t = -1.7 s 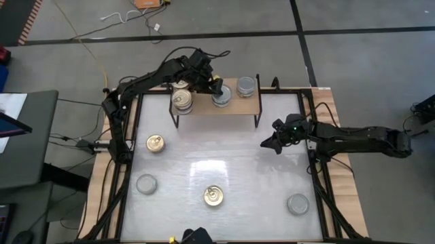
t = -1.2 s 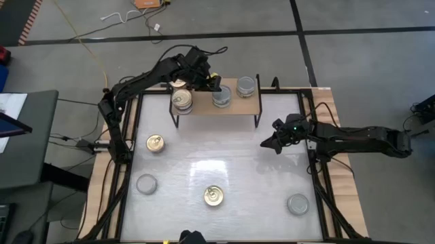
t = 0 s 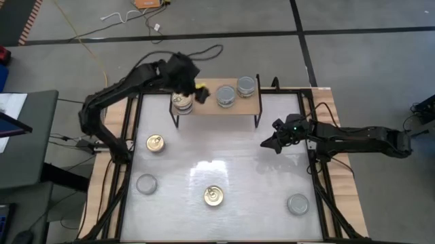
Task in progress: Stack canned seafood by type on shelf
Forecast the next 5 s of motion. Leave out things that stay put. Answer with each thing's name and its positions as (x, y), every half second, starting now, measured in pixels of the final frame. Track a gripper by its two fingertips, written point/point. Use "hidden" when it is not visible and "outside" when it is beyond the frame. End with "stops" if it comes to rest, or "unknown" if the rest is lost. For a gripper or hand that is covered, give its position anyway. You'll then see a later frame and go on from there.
silver can: (226, 96) (226, 96) (226, 96) (226, 96) (226, 96) (233, 98) (242, 100) (249, 102) stops
robot's left gripper: (202, 90)/(210, 95) (207, 131)/(212, 140) (195, 152)/(196, 163) (177, 150)/(176, 161) stops
robot's right gripper: (260, 145)/(261, 144) (257, 152)/(257, 150) (247, 136)/(247, 135) (222, 103)/(222, 103) (224, 98)/(224, 98) (236, 107)/(236, 107) (247, 104)/(248, 104) (249, 98)/(250, 98) (246, 92)/(247, 91) (246, 82)/(247, 81) (254, 83)/(255, 82)

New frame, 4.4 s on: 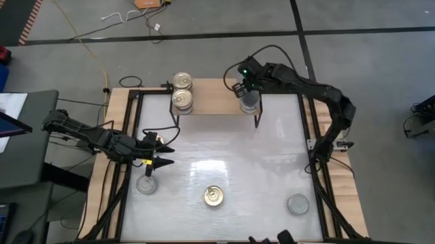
robot's left gripper: (175, 151)/(174, 161) (175, 150)/(175, 160) (175, 150)/(175, 160) (175, 150)/(175, 160) (175, 150)/(175, 160) (175, 150)/(175, 160) (175, 150)/(175, 160) (183, 154)/(182, 163) (204, 174)/(205, 182) (208, 176)/(210, 182) (200, 177)/(205, 184)
robot's right gripper: (246, 83)/(246, 83) (253, 83)/(254, 83) (255, 82)/(255, 82) (249, 89)/(250, 89) (251, 96)/(251, 96) (252, 96)/(253, 96) (258, 96)/(259, 96) (263, 143)/(264, 142) (259, 175)/(259, 174) (251, 182)/(251, 181) (229, 186)/(229, 185)

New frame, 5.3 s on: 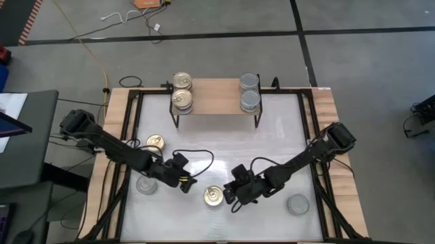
robot's left gripper: (192, 175)/(198, 181) (182, 171)/(187, 177) (187, 176)/(192, 183) (197, 188)/(202, 193) (200, 192)/(207, 196) (200, 192)/(207, 195) (204, 195)/(210, 197) (205, 198)/(211, 199) (205, 205)/(211, 204) stops
robot's right gripper: (225, 186)/(226, 185) (220, 186)/(228, 183) (221, 191)/(231, 188) (221, 199)/(230, 196) (216, 195)/(225, 192) (218, 194)/(224, 192) (220, 193)/(221, 193) stops

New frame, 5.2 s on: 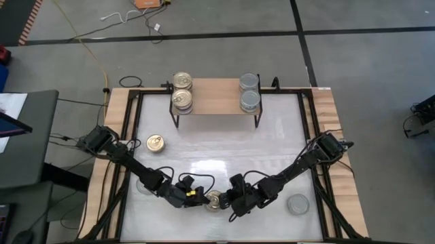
gold pull-tab can: (213, 201) (214, 201) (216, 201) (218, 202) (220, 199) (226, 190) (237, 170) (250, 148) (241, 131) (213, 125) (215, 120)
robot's left gripper: (204, 204)/(210, 202) (204, 203)/(211, 201) (210, 208)/(216, 206) (211, 206)/(215, 204) (215, 202)/(219, 201) (219, 196)/(223, 196) (229, 175)/(232, 173) (248, 153)/(252, 152) (234, 130)/(240, 129) (205, 131)/(211, 129) (216, 125)/(218, 121)
robot's right gripper: (222, 195)/(223, 195) (222, 195)/(222, 195) (222, 196)/(223, 196) (223, 198)/(223, 197) (226, 196)/(229, 195) (251, 187)/(256, 184) (262, 180)/(265, 177) (270, 164)/(271, 161) stops

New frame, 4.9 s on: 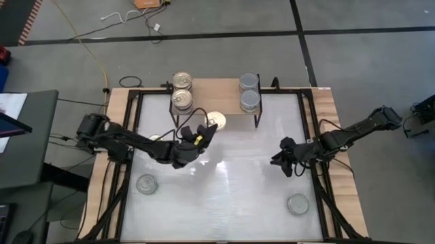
gold pull-tab can: (215, 121) (214, 116) (214, 111) (213, 106) (213, 106) (213, 106) (214, 106) (214, 106) (211, 102) stops
robot's left gripper: (215, 128)/(217, 124) (214, 115)/(215, 110) (212, 111)/(213, 105) (209, 110)/(211, 104) (209, 109)/(210, 101) (209, 109)/(210, 101) (213, 111)/(214, 103) (214, 111)/(214, 102) (218, 114)/(219, 106) (222, 119)/(225, 113) (218, 120)/(223, 122)
robot's right gripper: (270, 162)/(272, 158) (271, 164)/(272, 160) (269, 164)/(270, 160) (267, 162)/(269, 159) (261, 152)/(262, 151) (236, 138)/(237, 137) (225, 122)/(225, 121) (217, 116)/(217, 116) (219, 103)/(219, 103) (235, 100)/(235, 99) (265, 124)/(265, 124)

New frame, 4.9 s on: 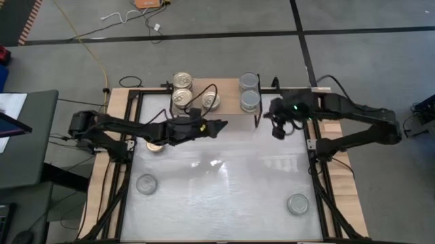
gold pull-tab can: (156, 144) (156, 144) (156, 144) (156, 144) hidden hidden hidden hidden (171, 159) stops
stack of gold cans: (182, 102) (182, 102) (184, 99) (188, 96) (189, 94) stops
robot's left gripper: (222, 119)/(227, 120) (190, 130)/(198, 132) (157, 137)/(167, 140) (148, 131)/(157, 137) (146, 135)/(153, 142) (150, 148)/(156, 155) (169, 166)/(175, 172) (190, 167)/(194, 172) (162, 152)/(170, 158) (147, 147)/(155, 153) (142, 145)/(148, 150)
robot's right gripper: (263, 115)/(264, 115) (265, 152)/(266, 151) (245, 166)/(245, 165) (227, 162)/(227, 161) (217, 162)/(218, 162) (216, 161)/(216, 160) (218, 168)/(218, 167) (224, 165)/(224, 165) (220, 128)/(220, 128) (202, 89)/(202, 89) (200, 89)/(200, 89)

